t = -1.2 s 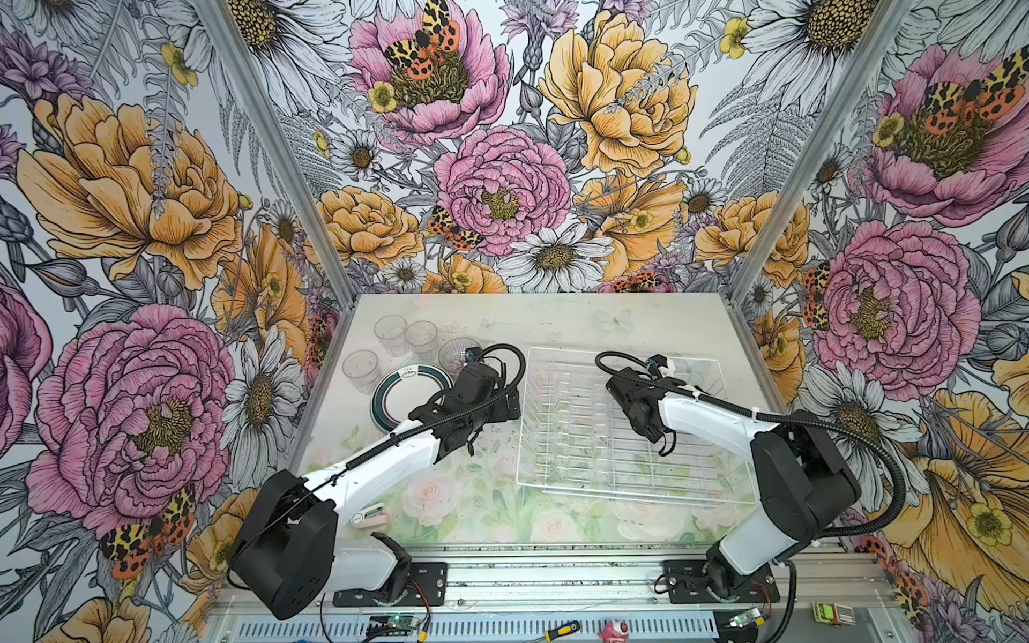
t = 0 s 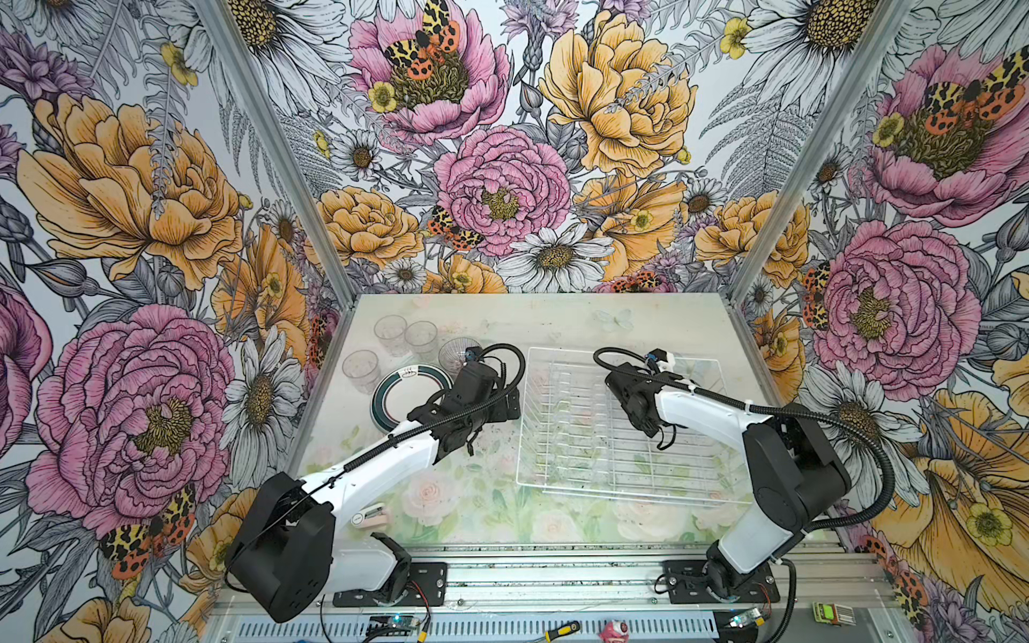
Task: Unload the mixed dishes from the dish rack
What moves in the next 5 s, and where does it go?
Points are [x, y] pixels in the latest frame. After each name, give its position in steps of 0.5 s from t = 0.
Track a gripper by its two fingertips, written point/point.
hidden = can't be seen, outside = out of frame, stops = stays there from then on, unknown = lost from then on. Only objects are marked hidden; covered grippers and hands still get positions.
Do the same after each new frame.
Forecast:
blue patterned bowl: hidden hidden [568, 338] [510, 330] [464, 331] [456, 345] stops
robot's left gripper: [477, 396]/[517, 393] [465, 389]/[506, 383] [414, 398]/[456, 382] [400, 407]/[442, 388] [399, 408]/[441, 389] [399, 409]/[441, 390] [399, 408]/[440, 389] [399, 408]/[440, 389] [409, 403]/[450, 386] [435, 399]/[476, 388] [439, 393]/[480, 383]
robot's right gripper: [701, 395]/[702, 394] [686, 366]/[688, 366] [594, 333]/[596, 333] [512, 321]/[514, 321] [485, 328]/[487, 328] [476, 338]/[477, 338] [479, 343]/[481, 342] [469, 337]/[488, 333] [616, 297]/[648, 301] [713, 377]/[750, 396] [711, 398]/[724, 404]

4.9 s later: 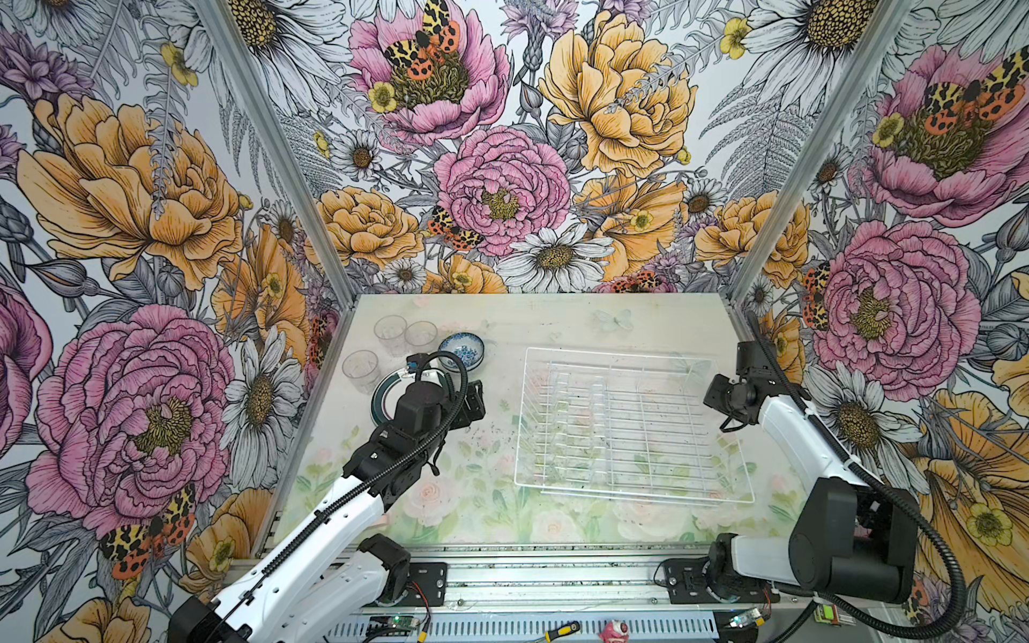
white wire dish rack: [629, 424] [597, 388] [584, 373] [584, 373] [584, 373] [583, 372] [581, 371] [576, 371] stops
robot's left gripper: [439, 394]/[480, 384] [438, 391]/[479, 381] [428, 389]/[469, 377] [406, 389]/[448, 374] [370, 392]/[410, 371] [363, 394]/[404, 375] [357, 389]/[397, 371] [365, 383]/[404, 369] [361, 375]/[399, 361] [366, 380]/[405, 367] [381, 380]/[420, 374]
robot's right gripper: [708, 395]/[728, 405] [688, 387]/[692, 388] [665, 367]/[691, 378] [700, 363]/[733, 382] [690, 377]/[723, 391] [683, 370]/[715, 381] [684, 367]/[719, 376] [674, 369]/[711, 374] stops

